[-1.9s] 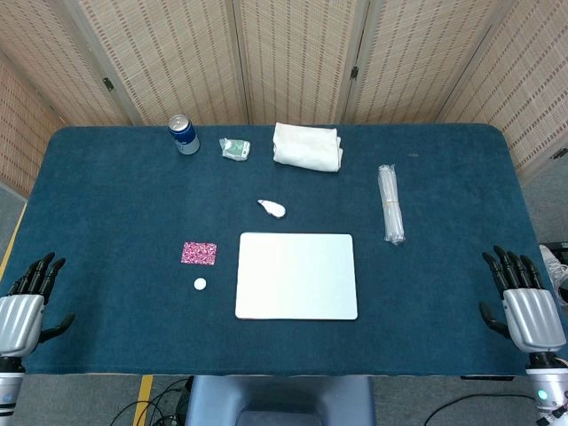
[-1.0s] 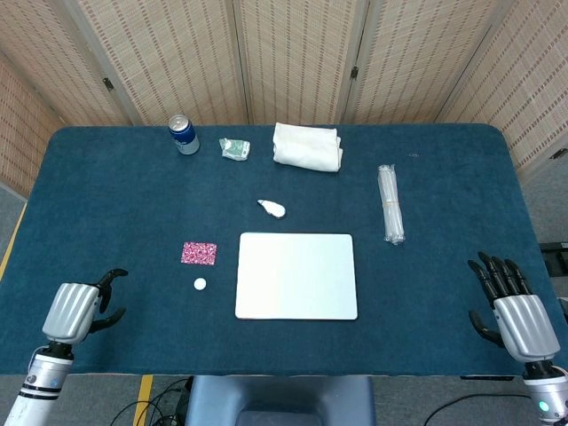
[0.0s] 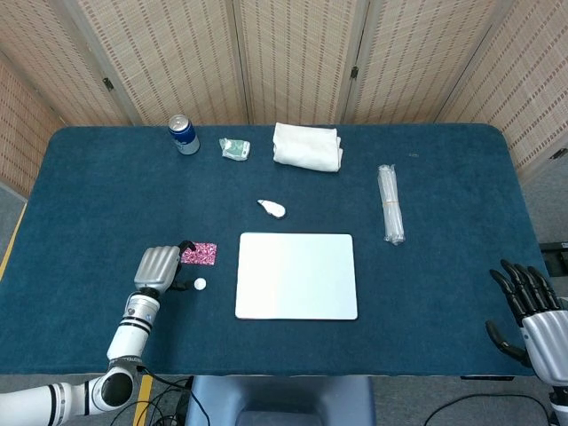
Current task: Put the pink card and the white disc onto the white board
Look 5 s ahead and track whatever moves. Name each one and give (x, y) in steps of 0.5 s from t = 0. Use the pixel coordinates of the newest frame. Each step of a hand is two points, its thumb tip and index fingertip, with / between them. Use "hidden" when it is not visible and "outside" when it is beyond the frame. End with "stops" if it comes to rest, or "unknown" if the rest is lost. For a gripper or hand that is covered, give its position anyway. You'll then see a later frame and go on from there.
pink patterned card: (199, 253) (199, 253) (199, 253) (199, 253) (197, 253) (198, 256) (212, 260) (252, 270) (289, 280) (295, 281) (294, 281)
left robot hand: (191, 283)/(194, 248) (193, 271)/(193, 241) (197, 270)/(198, 241) (200, 268)/(202, 241) (199, 267)/(200, 241) (198, 269)/(199, 246) (210, 273)/(212, 249) (248, 283)/(252, 257) (284, 292)/(290, 265) (285, 293)/(295, 257) (239, 304)/(245, 271)
right robot hand: (488, 322)/(491, 271) (489, 319)/(493, 267) (492, 317)/(496, 264) (494, 314)/(500, 263) (495, 314)/(501, 262) (494, 314)/(500, 262) (500, 317)/(509, 264) (524, 326)/(537, 273) (549, 335)/(563, 283) (551, 335)/(566, 285) (525, 335)/(538, 281)

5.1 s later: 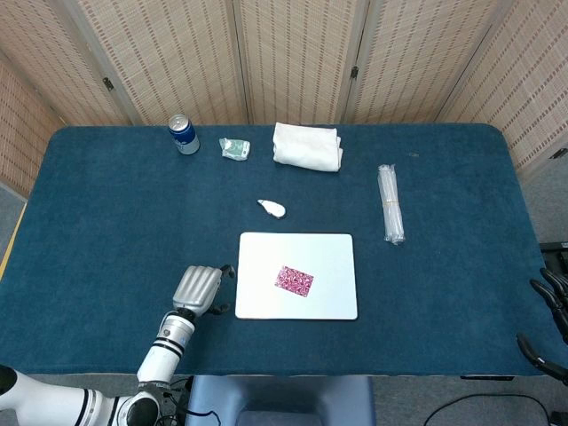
small white disc: hidden hidden (200, 284) (200, 284) (198, 286) (204, 288) (228, 289) (278, 296) (300, 290) (309, 284) (301, 279)
left robot hand: (228, 306)/(233, 275) (216, 302)/(220, 274) (208, 294)/(210, 272) (205, 293)/(206, 275) (201, 295)/(202, 277) (206, 296)/(208, 280) (229, 298)/(232, 281) (280, 305)/(285, 288) (300, 299)/(305, 282) (309, 293)/(313, 278) (297, 287)/(305, 272)
right robot hand: (519, 335)/(532, 280) (507, 332)/(515, 279) (505, 328)/(513, 274) (504, 329)/(511, 275) (503, 329)/(510, 275) (504, 330)/(512, 277) (514, 334)/(526, 280) (535, 338)/(555, 284) (542, 335)/(562, 283) (547, 328)/(566, 276) (539, 326)/(562, 273)

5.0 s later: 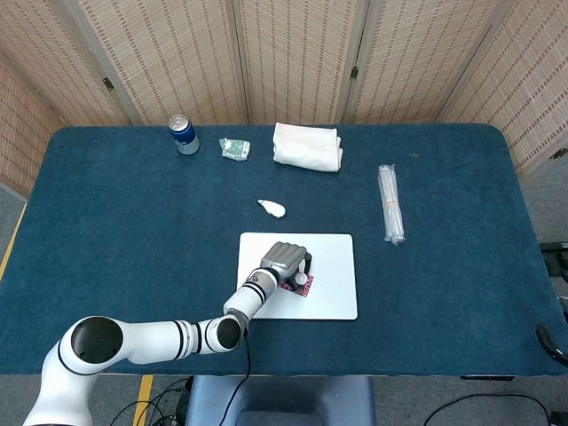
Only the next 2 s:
left robot hand: (297, 287)/(305, 272) (290, 287)/(297, 272) (289, 290)/(300, 269) (250, 289)/(264, 257) (126, 323)/(129, 270)
right robot hand: (539, 326)/(562, 273) (535, 326)/(558, 272) (535, 326)/(556, 273) (520, 327)/(534, 273) (494, 313)/(499, 260)

